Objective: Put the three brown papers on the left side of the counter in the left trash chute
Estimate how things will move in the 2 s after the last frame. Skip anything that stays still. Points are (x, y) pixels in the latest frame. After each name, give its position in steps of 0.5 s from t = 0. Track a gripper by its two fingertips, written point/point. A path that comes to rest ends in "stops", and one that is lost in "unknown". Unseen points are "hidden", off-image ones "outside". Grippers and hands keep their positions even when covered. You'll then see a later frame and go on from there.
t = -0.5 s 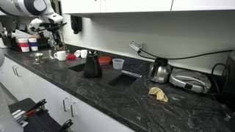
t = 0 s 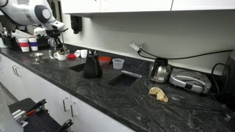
crumpled brown paper: (62, 52) (69, 57) hidden hidden hidden
gripper: (63, 51)/(62, 51) (70, 58)/(70, 58) (76, 61)/(76, 61) (80, 61)/(77, 59) (80, 60)/(76, 58)

